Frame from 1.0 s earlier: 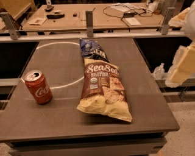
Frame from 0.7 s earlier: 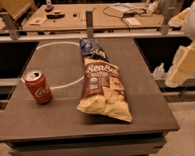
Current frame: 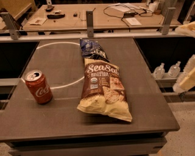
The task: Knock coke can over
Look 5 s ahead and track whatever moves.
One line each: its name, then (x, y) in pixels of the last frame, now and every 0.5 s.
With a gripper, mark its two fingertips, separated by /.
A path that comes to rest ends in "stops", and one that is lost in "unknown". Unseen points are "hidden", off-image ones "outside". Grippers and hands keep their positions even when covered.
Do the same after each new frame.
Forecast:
robot gripper: (177, 90)/(177, 30) (171, 97)/(166, 34) (165, 105)/(154, 38) (144, 106)/(137, 38) (124, 107)/(120, 37) (101, 108)/(101, 39) (74, 109)/(81, 48) (51, 108)/(63, 54) (37, 106)/(50, 55) (32, 103)/(45, 58) (32, 106)/(43, 63)

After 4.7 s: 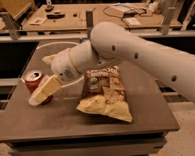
red coke can: (39, 87) (39, 87) (37, 89) (33, 93) (34, 89) (36, 82) (39, 79) (41, 76) (48, 76) (55, 77) (62, 79)
robot gripper: (32, 102)/(44, 59) (32, 108)/(42, 66) (29, 106)/(38, 71) (26, 102)/(32, 76) (26, 94)/(31, 73) (29, 87)/(34, 66) (31, 81)/(38, 63) (34, 76)/(42, 60) (40, 72)/(48, 60) (46, 71)/(55, 62) (51, 71)/(61, 65)

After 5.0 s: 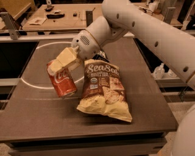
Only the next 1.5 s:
red coke can: (62, 79) (60, 81) (58, 84) (57, 86)
robot gripper: (51, 71)/(61, 65) (48, 74)/(60, 68) (46, 77)/(58, 71) (44, 79)/(57, 73)

